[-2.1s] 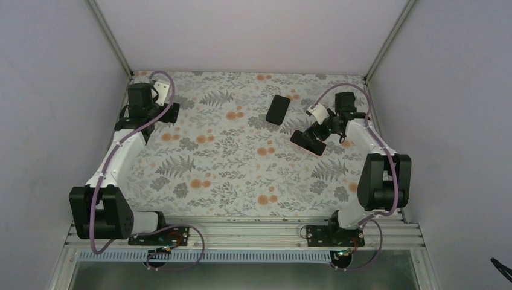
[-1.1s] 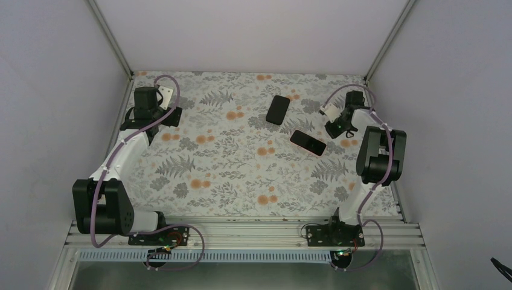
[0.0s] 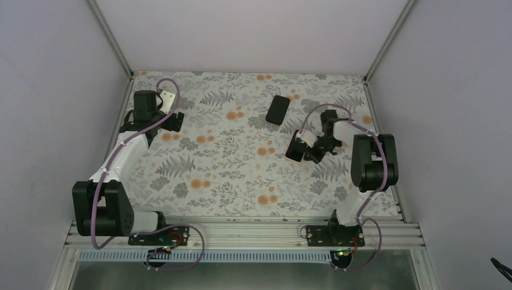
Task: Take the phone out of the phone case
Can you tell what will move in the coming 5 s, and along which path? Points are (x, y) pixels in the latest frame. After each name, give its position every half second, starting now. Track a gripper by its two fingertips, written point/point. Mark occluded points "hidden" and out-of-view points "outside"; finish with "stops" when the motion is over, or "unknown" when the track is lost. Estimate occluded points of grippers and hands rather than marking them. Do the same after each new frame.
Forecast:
black smartphone with blue edges: (297, 147) (294, 149) (294, 146) (294, 145) (294, 145) (293, 147) (292, 147) (275, 139) (255, 135) (239, 133) (236, 133)
pink phone case: (297, 147) (294, 149) (294, 146) (294, 145) (294, 145) (293, 147) (292, 147) (275, 139) (255, 135) (239, 133) (236, 133)
robot's left gripper: (158, 107)/(182, 116) (158, 107)/(182, 116) (158, 109)/(182, 118) (162, 109)/(184, 120) (165, 111)/(187, 122) (167, 111)/(189, 123) (184, 116)/(200, 129) (220, 123)/(228, 135) (227, 130)/(232, 135) (229, 130)/(233, 134) (231, 135)/(232, 135)
robot's right gripper: (305, 159)/(305, 159) (278, 155)/(279, 154) (278, 161)/(283, 145) (292, 152)/(298, 134) (293, 151)/(298, 136) (293, 161)/(300, 143) (293, 156)/(299, 145) (278, 152)/(284, 136) (256, 145)/(261, 127) (240, 143)/(244, 125) (239, 141)/(244, 123)

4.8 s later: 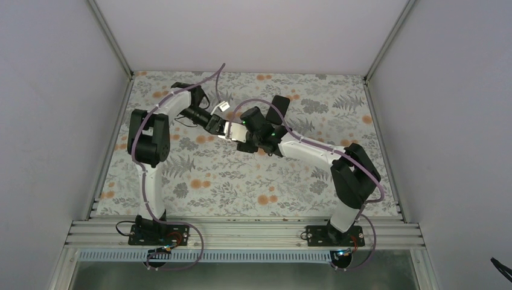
black smartphone with blue edges: (236, 133) (236, 133) (240, 140) (242, 141) (242, 140) (240, 140) (238, 139) (244, 152) (246, 151) (249, 149) (250, 149)
pink phone case: (236, 133) (236, 133) (240, 139) (242, 140) (242, 139) (240, 139) (238, 138) (244, 152) (246, 150) (249, 148) (250, 148)
robot's left gripper: (231, 134)/(232, 135) (231, 136)/(232, 136) (231, 140)/(231, 142) (234, 142)/(234, 143) (233, 142)/(234, 143) (232, 142)/(233, 144) (231, 141)/(231, 142) (235, 153)/(235, 155) (235, 151)/(235, 153) (237, 149)/(237, 151) (239, 149)/(239, 150)
robot's right gripper: (239, 143)/(244, 124) (241, 145)/(248, 120) (263, 141)/(272, 119) (262, 146)/(270, 126) (262, 145)/(270, 125) (262, 145)/(270, 127) (261, 141)/(268, 125) (266, 129)/(274, 113) (272, 151)/(276, 134) (271, 154)/(275, 138) (270, 153)/(274, 138)

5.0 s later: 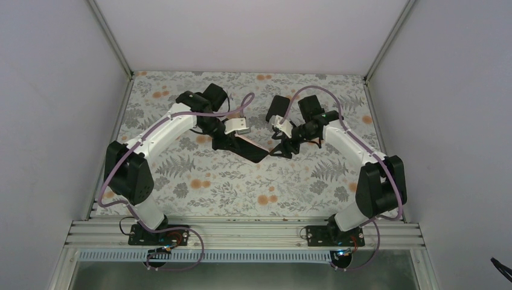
black smartphone with blue edges: (250, 149) (249, 148) (250, 150) (250, 149) (250, 149) (250, 149) (248, 148) (245, 145) (239, 147) (232, 139) (227, 143)
pink phone case: (250, 148) (249, 148) (250, 149) (250, 149) (250, 149) (250, 149) (248, 147) (245, 144) (239, 146) (232, 139) (227, 142)
robot's left gripper: (239, 149)/(239, 150) (239, 148)/(239, 150) (239, 149)/(240, 151) (239, 149)/(239, 151) (239, 149)/(239, 151) (239, 149)/(239, 151) (238, 148)/(238, 150) (236, 146)/(236, 148) (229, 146)/(229, 147) (221, 137)/(221, 139) (216, 141)/(217, 143)
robot's right gripper: (270, 153)/(274, 138) (270, 153)/(273, 138) (268, 148)/(271, 133) (271, 152)/(273, 137) (271, 154)/(273, 140) (270, 154)/(272, 140) (268, 151)/(271, 137) (263, 149)/(266, 135) (249, 149)/(250, 134) (236, 142)/(232, 128) (229, 147)/(227, 140)

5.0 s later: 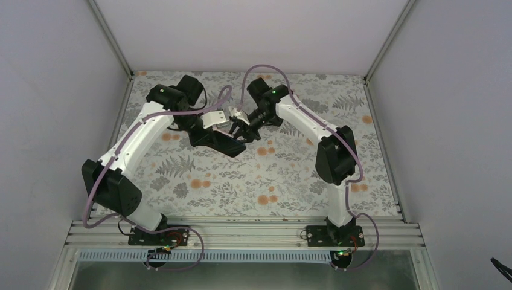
black smartphone with blue edges: (227, 143) (229, 138) (246, 123) (254, 86) (256, 81) (258, 78) (257, 74) (255, 71) (250, 71) (223, 78) (207, 118)
pink phone case: (227, 143) (229, 138) (246, 123) (254, 86) (256, 81) (258, 78) (258, 74) (256, 71) (258, 73) (275, 90) (286, 121)
robot's left gripper: (216, 141)/(216, 143) (218, 125)/(221, 135) (220, 77)/(231, 101) (257, 90)/(265, 114) (261, 89)/(270, 110) (259, 86)/(267, 103) (255, 84)/(262, 92) (259, 87)/(260, 89) (258, 86)/(259, 88) (224, 87)/(225, 87) (214, 128)/(214, 129)
robot's right gripper: (229, 147)/(227, 141) (232, 145)/(232, 144) (253, 128)/(253, 128) (257, 98)/(258, 97) (258, 93)/(259, 93) (259, 91)/(260, 91) (258, 84)/(259, 83) (256, 82)/(257, 82) (256, 82)/(257, 82) (285, 97)/(286, 97) (291, 128)/(292, 128)

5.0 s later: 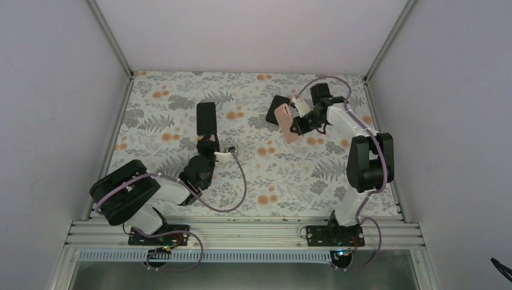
black smartphone with blue edges: (206, 121) (213, 136) (219, 144) stops
pink phone case: (287, 123) (296, 137) (306, 136) (312, 138) stops
robot's left gripper: (214, 129)/(214, 129) (221, 140)/(221, 141) (225, 152)/(225, 157) (227, 152)/(227, 172) (211, 89)/(226, 113) (190, 79)/(210, 99) (183, 83)/(202, 100) (183, 84)/(203, 100) (183, 83)/(204, 99) (186, 89)/(206, 105) (189, 90)/(208, 106)
robot's right gripper: (291, 130)/(292, 130) (300, 143)/(301, 142) (313, 142)/(319, 141) (330, 125)/(351, 117) (303, 94)/(305, 94) (280, 99)/(281, 98) (278, 97)/(278, 97) (277, 97)/(277, 97) (264, 89)/(265, 88) (272, 97)/(272, 96) (284, 107)/(285, 107)

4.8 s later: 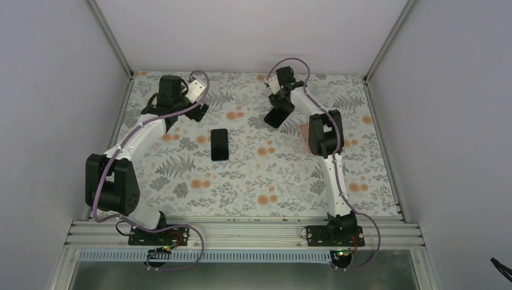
pink phone case: (312, 138) (317, 144) (318, 147) (318, 147) (318, 147) (318, 147) (318, 147) hidden hidden hidden hidden
phone in black case: (279, 115) (279, 129) (277, 135) (276, 136) (277, 137) (277, 137) (278, 136) (267, 133) (253, 129) (243, 125) (240, 124)
robot's left gripper: (188, 90)/(207, 106) (190, 92)/(209, 108) (188, 92)/(207, 108) (186, 95)/(206, 112) (185, 97)/(205, 114) (185, 96)/(205, 113) (189, 101)/(207, 118) (202, 105)/(216, 122) (222, 111)/(229, 122) (229, 120)/(234, 124) (231, 120)/(232, 122)
robot's right gripper: (277, 101)/(278, 101) (293, 124)/(294, 124) (283, 132)/(300, 122) (269, 151)/(284, 138) (275, 148)/(291, 134) (277, 148)/(292, 132) (278, 147)/(292, 132) (278, 146)/(288, 135) (259, 142)/(268, 125) (246, 138)/(254, 121) (243, 137)/(251, 120)

